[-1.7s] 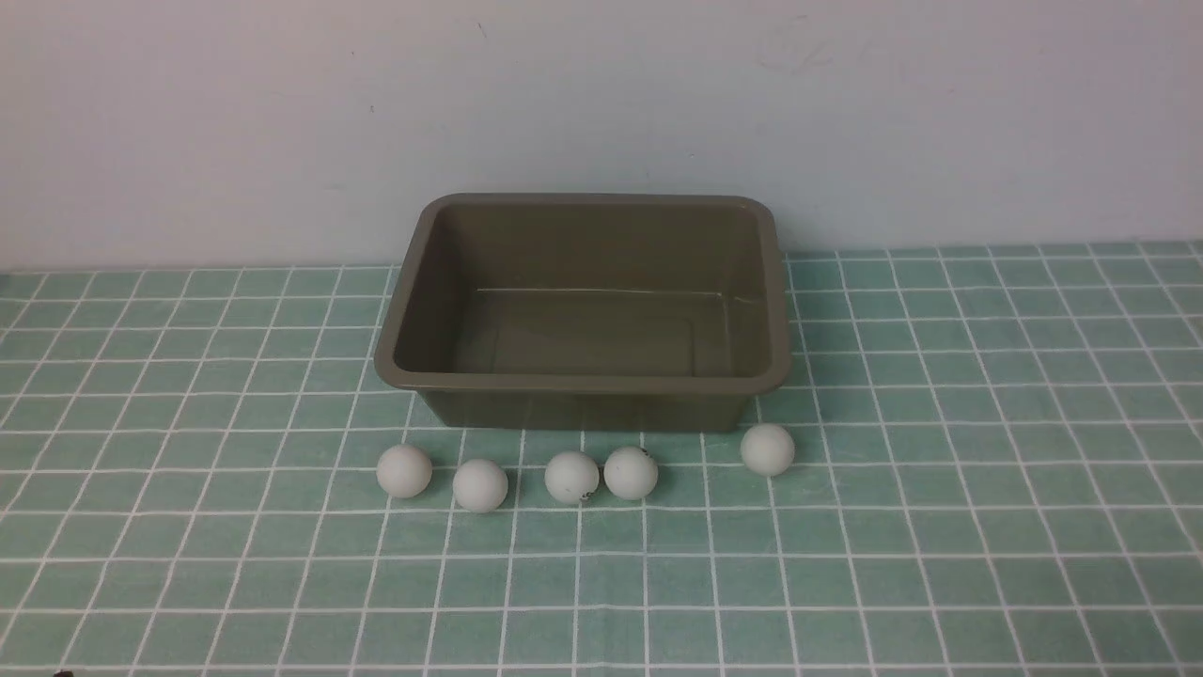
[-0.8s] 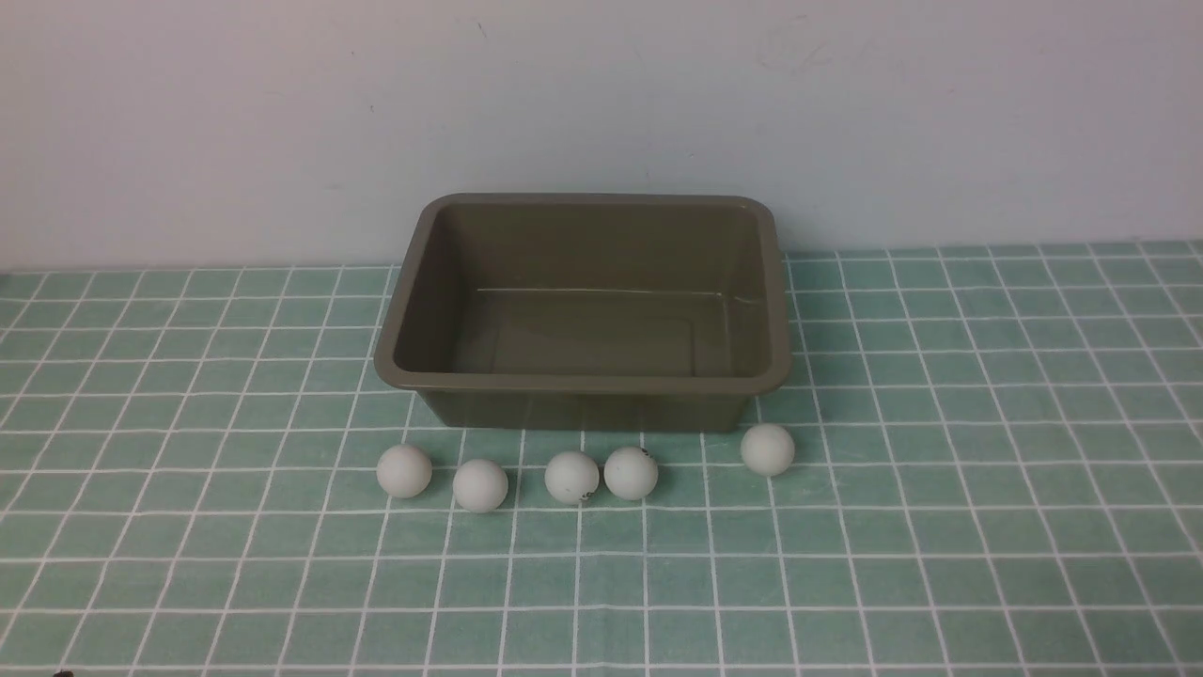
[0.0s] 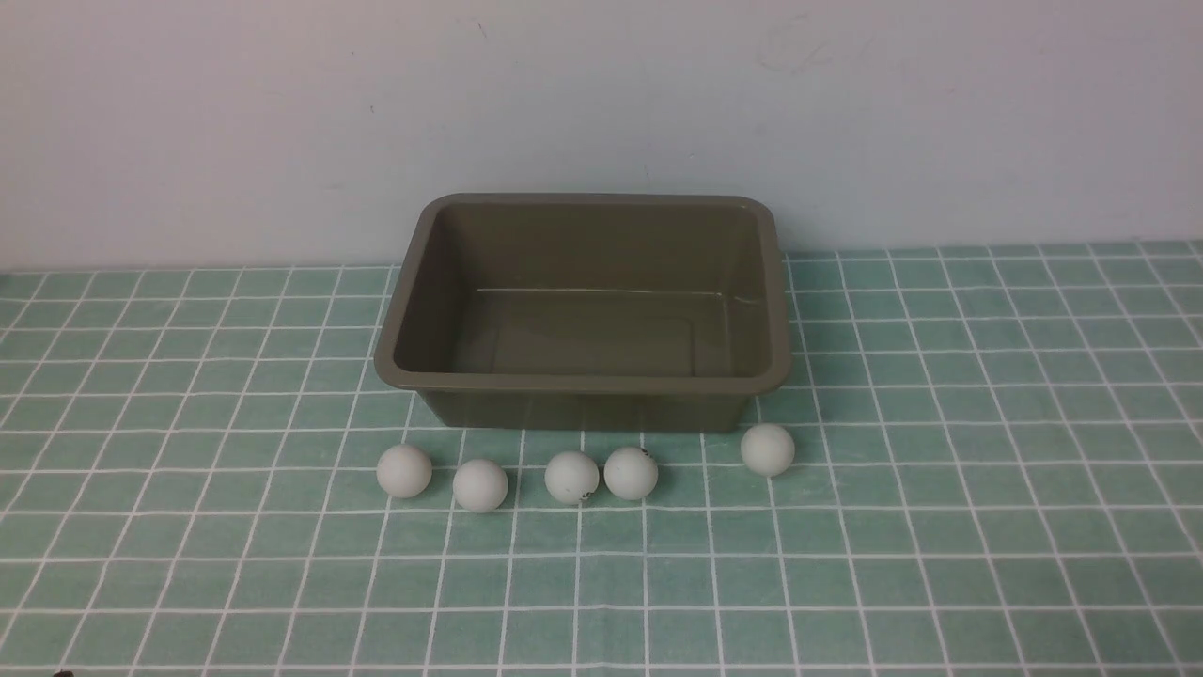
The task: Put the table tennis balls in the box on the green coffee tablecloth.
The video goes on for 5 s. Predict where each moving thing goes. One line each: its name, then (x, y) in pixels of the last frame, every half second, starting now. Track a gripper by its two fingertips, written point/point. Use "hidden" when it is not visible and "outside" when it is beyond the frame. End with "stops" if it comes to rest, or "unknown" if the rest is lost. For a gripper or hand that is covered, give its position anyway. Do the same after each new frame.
robot's left gripper: outside outside outside outside outside outside outside/(2, 571) outside outside (138, 511)/(216, 520) (167, 380)/(255, 414)

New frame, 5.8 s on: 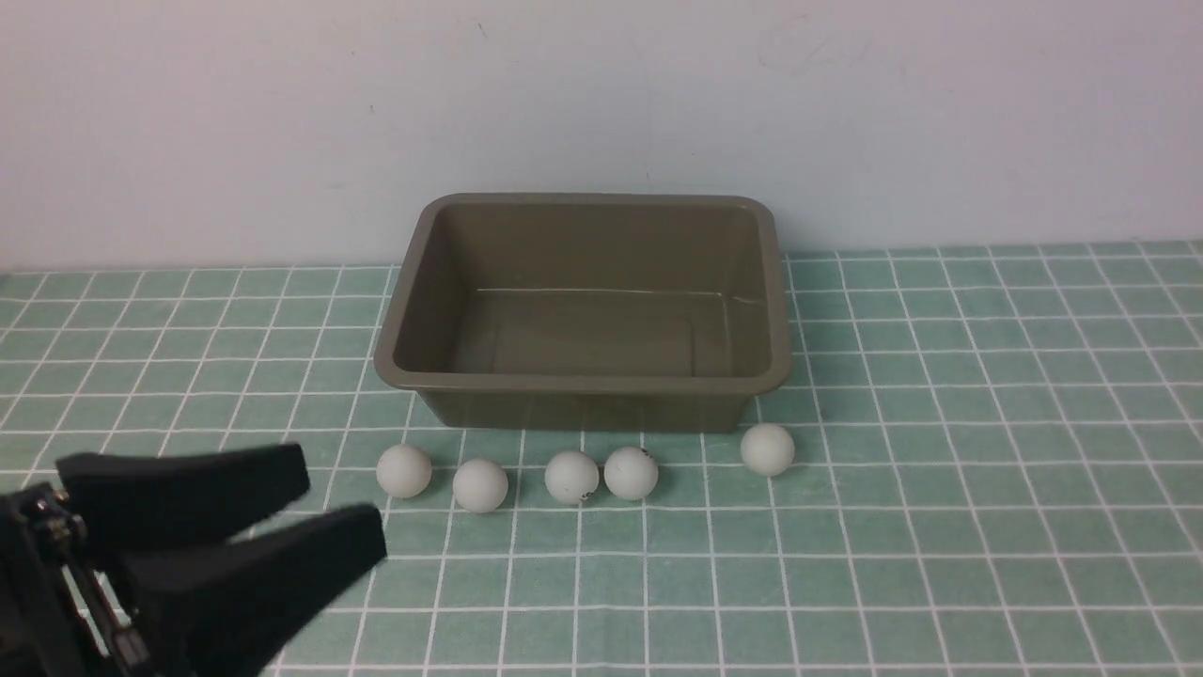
robot's left gripper: (247, 417)/(322, 456) outside outside outside (132, 546)/(196, 549) (245, 401)/(295, 423) (291, 395)/(341, 417) (339, 459)/(385, 477) (369, 451)/(415, 474) (384, 459)/(424, 477) (301, 373)/(342, 383)

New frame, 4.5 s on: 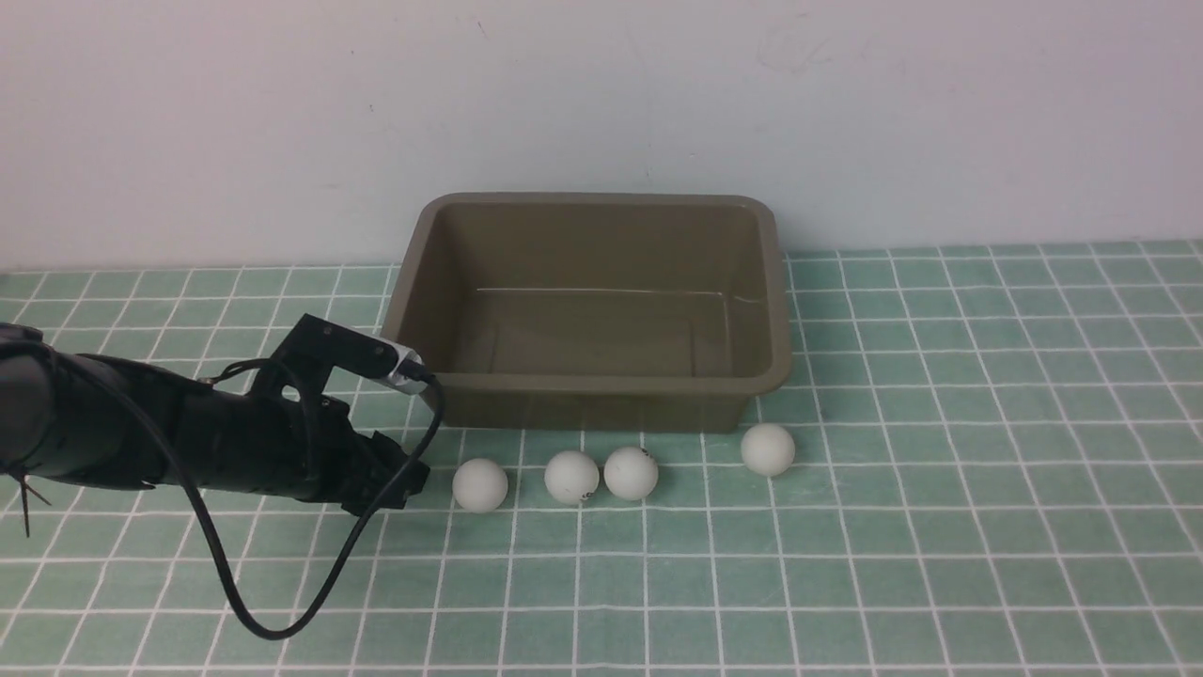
white table tennis ball: hidden hidden (410, 286) (471, 349) (539, 333) (609, 308) (671, 290) (699, 290) (710, 290) stops
robot's left gripper: (385, 459)/(424, 477) (299, 371)/(340, 380) (403, 287)/(436, 302) (471, 309)/(506, 330) (492, 294)/(522, 312) (386, 333)/(420, 351) (358, 457)/(401, 477) (452, 462)/(498, 485) (454, 464)/(502, 480) (451, 480)/(497, 497) (445, 466)/(490, 484)

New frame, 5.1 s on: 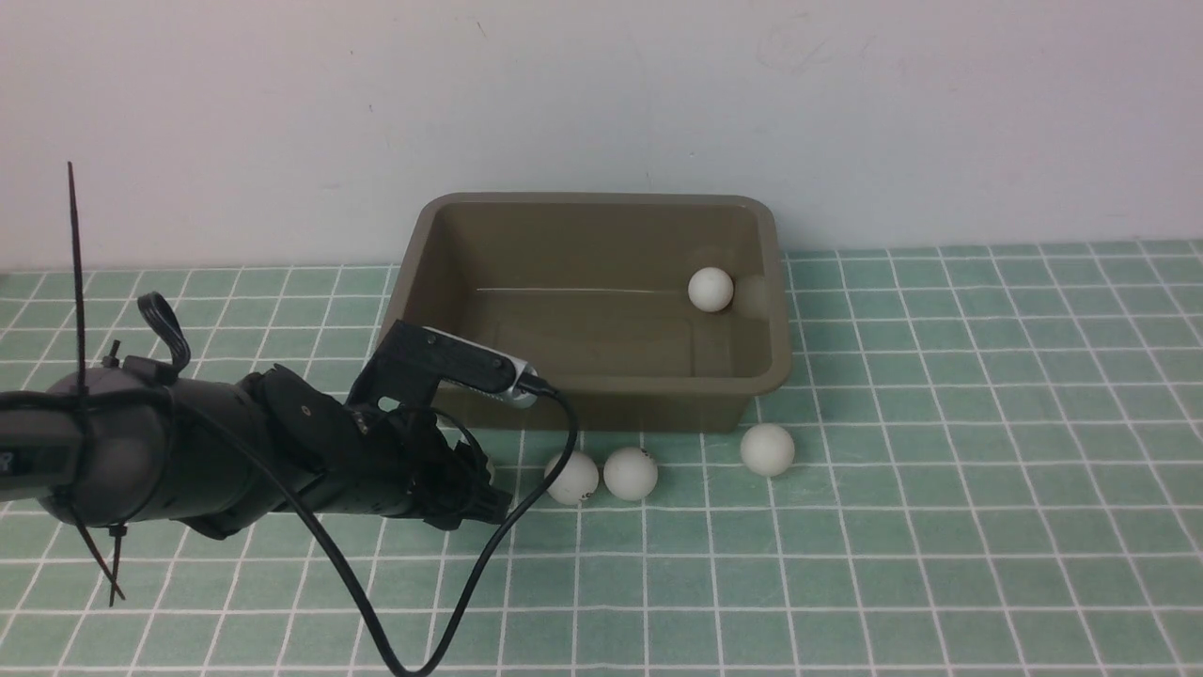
robot's left gripper: (446, 466)/(488, 482) (463, 466)/(463, 466) (511, 526)/(511, 526) (434, 458)/(439, 460) (341, 433)/(417, 448) (379, 438)/(453, 453) (415, 479)/(477, 510) (435, 451)/(496, 476) (438, 453)/(501, 469) (433, 449)/(495, 467) (419, 440)/(460, 452)

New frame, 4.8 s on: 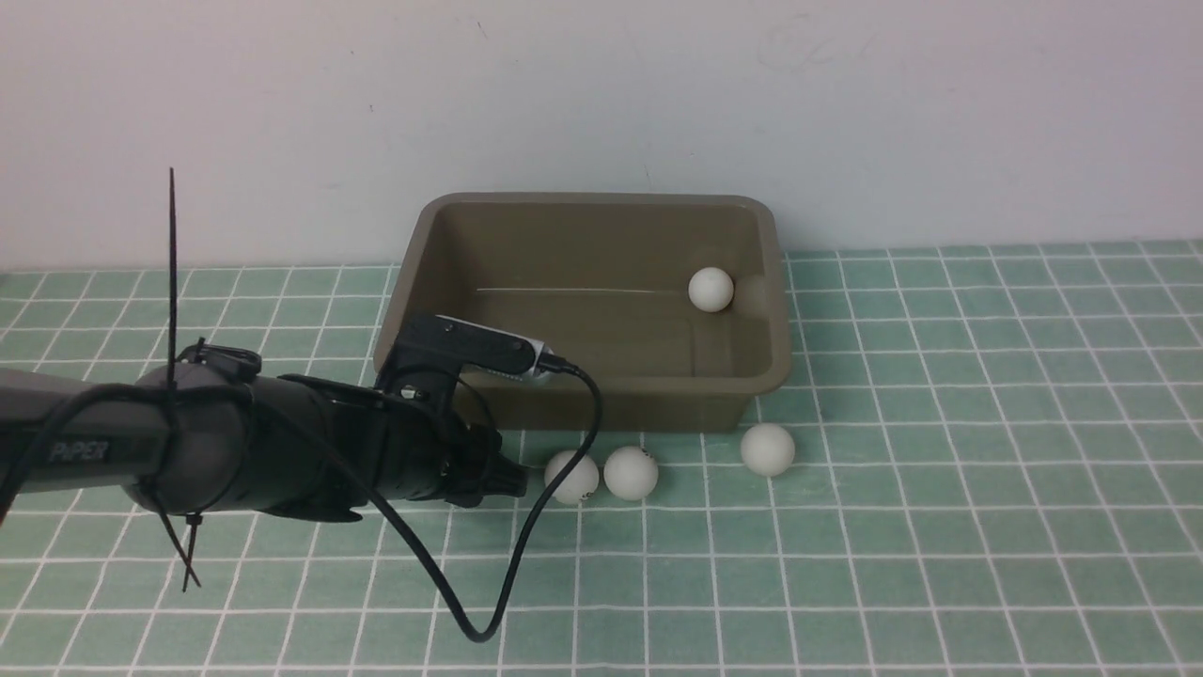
white table tennis ball: hidden hidden (519, 275) (562, 269) (555, 324) (546, 347) (548, 351) (558, 353) stops
robot's left gripper: (443, 445)/(497, 460) (419, 434)/(461, 450) (468, 367)/(514, 391) (578, 236)/(614, 261) (548, 224)/(600, 249) (564, 197)/(623, 232) (551, 450)/(607, 474) (514, 507)/(570, 516) (537, 442)/(590, 459) (546, 456)/(596, 477) (562, 462)/(600, 478)

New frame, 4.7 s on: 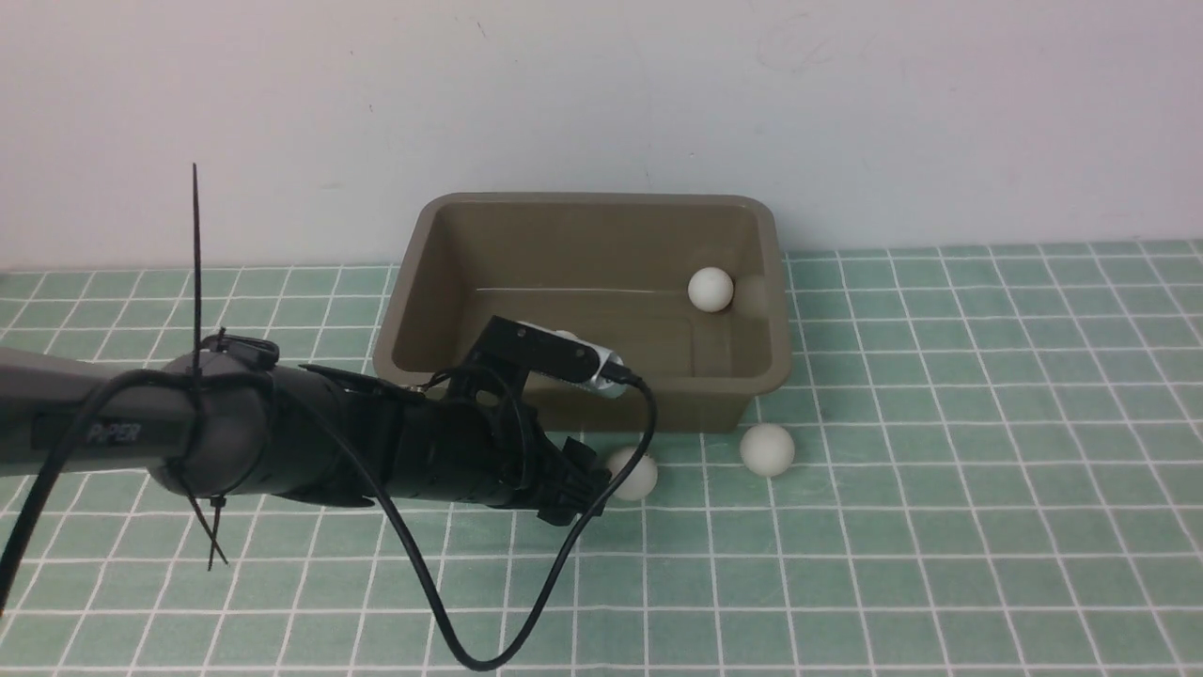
white table tennis ball: (558, 354) (558, 354) (558, 354) (558, 354) hidden (528, 359) (530, 357) hidden hidden hidden (549, 357)
white table tennis ball: hidden hidden hidden (590, 256) (616, 280) (660, 295) (655, 291) (645, 295) stops
robot's left gripper: (555, 459)/(604, 480) (574, 448)/(613, 465) (672, 361)/(707, 393) (590, 239)/(624, 268) (597, 240)/(648, 266) (552, 435)/(588, 456) outside (611, 509)/(650, 524) (602, 472)/(653, 488) (614, 478)/(678, 501) (605, 476)/(668, 499)

